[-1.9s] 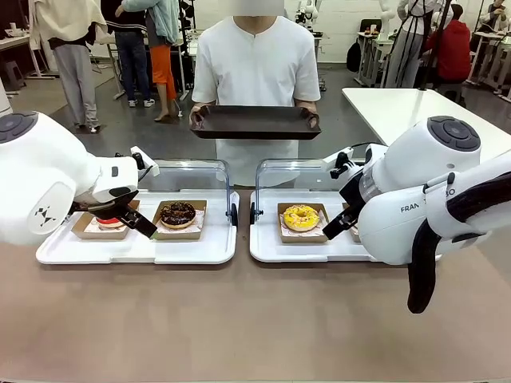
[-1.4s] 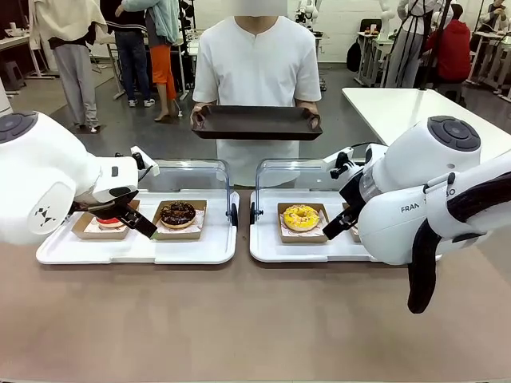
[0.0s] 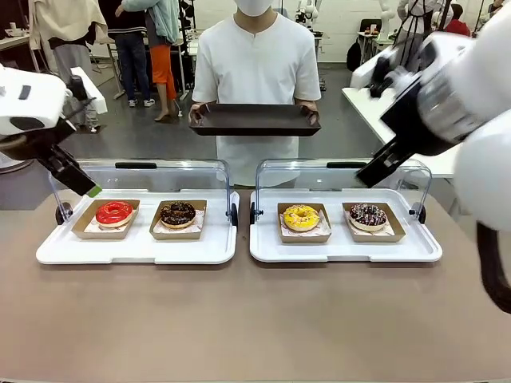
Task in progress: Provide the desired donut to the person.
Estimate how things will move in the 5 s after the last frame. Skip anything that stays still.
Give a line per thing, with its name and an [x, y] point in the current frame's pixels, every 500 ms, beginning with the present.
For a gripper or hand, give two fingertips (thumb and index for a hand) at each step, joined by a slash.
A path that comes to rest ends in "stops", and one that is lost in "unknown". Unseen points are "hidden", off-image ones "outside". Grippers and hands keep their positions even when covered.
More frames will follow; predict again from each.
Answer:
hand on the left: [198, 108]/[196, 122] [198, 108]/[196, 122] [198, 108]/[196, 123] [197, 109]/[196, 123] [197, 109]/[196, 124] [196, 109]/[195, 124] [195, 109]/[194, 124] [186, 105]/[188, 121] [161, 103]/[164, 123] [128, 114]/[126, 135] [100, 123]/[96, 145]
robot's left gripper: [96, 193]/[70, 164] [93, 189]/[67, 159] [95, 177]/[84, 158] [25, 157]/[43, 142] outside/[16, 123] outside/[2, 128] outside outside stops
robot's right gripper: [391, 151]/[359, 180] [404, 143]/[369, 173] [404, 140]/[385, 159] [491, 126]/[502, 139] outside outside outside outside outside stops

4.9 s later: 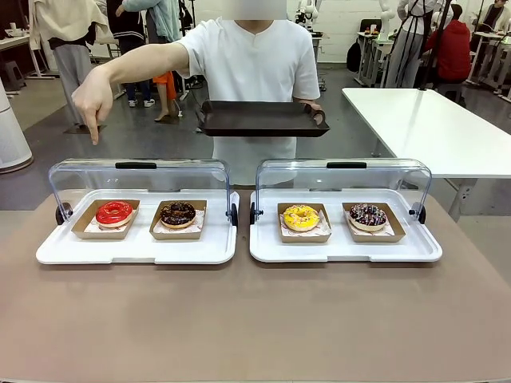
black serving tray: [263, 119] [257, 116] [250, 114] [244, 112] [250, 110] [255, 109] stops
hand on the right: [316, 108]/[319, 122] [312, 105]/[314, 120] [308, 101]/[310, 117] [304, 98]/[305, 115] [311, 97]/[311, 114] [317, 97]/[316, 113] stops
robot's left gripper: outside outside outside outside outside [1, 207]/[19, 182] [44, 234]/[59, 211] [59, 235]/[74, 212] [59, 235]/[73, 213] [66, 238]/[80, 216] [75, 244]/[88, 224]

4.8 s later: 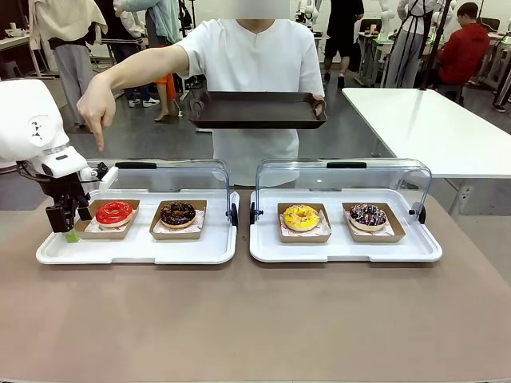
red glazed donut in cardboard box: [107, 219] [107, 217] [107, 218] [107, 219] [107, 219] [106, 219] [102, 221] [83, 214] [62, 181] [46, 144] [48, 145]
hand on the left: [106, 127]/[101, 151] [106, 125]/[101, 149] [107, 125]/[102, 148] [108, 123]/[103, 146] [108, 123]/[104, 146] [109, 123]/[104, 146] [109, 123]/[105, 146] [109, 122]/[104, 146] [107, 120]/[102, 143] [109, 112]/[105, 134] [175, 106]/[171, 123]
robot's left gripper: [73, 242]/[87, 221] [75, 244]/[88, 224] [76, 246]/[88, 225] [80, 243]/[86, 233] [81, 242]/[85, 234] [83, 239]/[84, 237] [81, 238]/[81, 238] [52, 229]/[52, 228] [27, 192]/[28, 191] [9, 152]/[9, 151] [11, 152]/[11, 152]

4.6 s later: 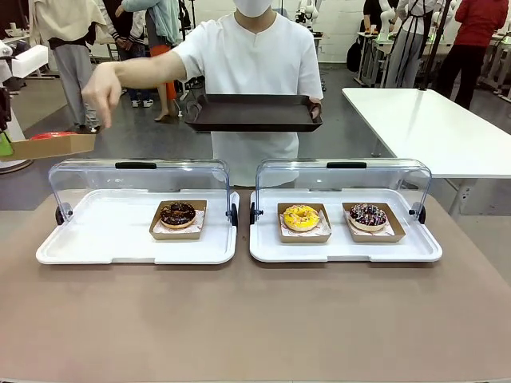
red glazed donut in cardboard box: [44, 146] [49, 144] [64, 124] [72, 118] [74, 119] [82, 116] [132, 102] [171, 107] [189, 118] [191, 125] [195, 131]
black serving tray: [254, 113] [255, 120] [249, 124] [244, 134] [241, 140] stops
hand on the left: [113, 105]/[109, 127] [190, 106]/[186, 122] [188, 111]/[180, 123] [182, 118]/[172, 129] [178, 122]/[168, 133] stops
hand on the right: [315, 102]/[315, 117] [314, 108]/[315, 122] [316, 111]/[317, 127] [317, 118]/[318, 136] [316, 123]/[316, 141] stops
robot's left gripper: [8, 154]/[8, 153] [11, 152]/[11, 152] [21, 139]/[21, 138] [38, 127]/[38, 127] [38, 127]/[38, 127] [38, 127]/[39, 126] [96, 105]/[96, 104] [155, 116]/[156, 116] [164, 119]/[164, 118] [170, 131]/[170, 130] [168, 140]/[177, 130]

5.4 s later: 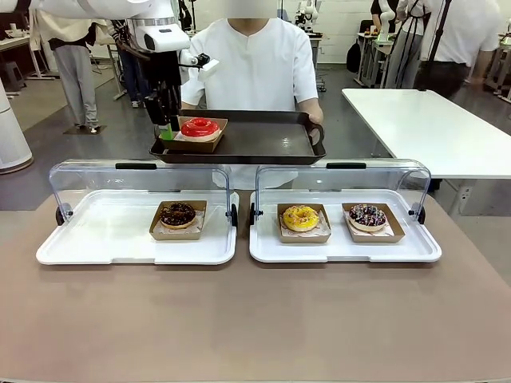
red glazed donut in cardboard box: [193, 134] [193, 133] [192, 133] [191, 133] [188, 131] [191, 128] [202, 124] [209, 123] [211, 124] [214, 126] [215, 125]
black serving tray: [239, 137] [238, 137] [238, 136] [236, 136] [233, 135] [236, 130] [244, 126] [248, 125] [249, 127] stops
hand on the left: [176, 119]/[165, 131] [175, 118]/[165, 130] [174, 117]/[164, 129] [171, 117]/[162, 128] [168, 117]/[160, 127] [171, 114]/[164, 124] [182, 111]/[175, 122] [189, 112]/[183, 123] [193, 114]/[186, 125] [196, 117]/[190, 127] [190, 119]/[187, 127]
hand on the right: [315, 122]/[315, 138] [314, 121]/[313, 137] [314, 120]/[313, 136] [310, 119]/[310, 136] [307, 118]/[308, 135] [309, 113]/[309, 130] [312, 111]/[311, 126] [312, 113]/[310, 126] [310, 114]/[309, 128] stops
robot's left gripper: [167, 139]/[176, 130] [162, 139]/[175, 125] [143, 135]/[162, 120] [65, 160]/[96, 140] [40, 176]/[71, 153] [43, 176]/[75, 153] [43, 176]/[75, 152] [0, 170]/[36, 143] outside/[1, 147] outside outside

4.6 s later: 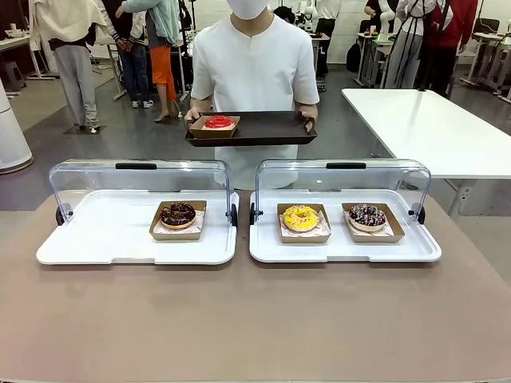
hand on the left: [197, 117]/[191, 127] [188, 119]/[186, 128] [170, 90]/[167, 103] [177, 102]/[176, 124] [184, 120]/[181, 145] [183, 130]/[180, 155] [179, 132]/[177, 156] [178, 132]/[178, 157] [177, 134]/[177, 159] stops
robot's left gripper: outside outside outside outside outside outside outside outside [37, 181]/[77, 155] [98, 250]/[130, 224] [112, 262]/[138, 237]

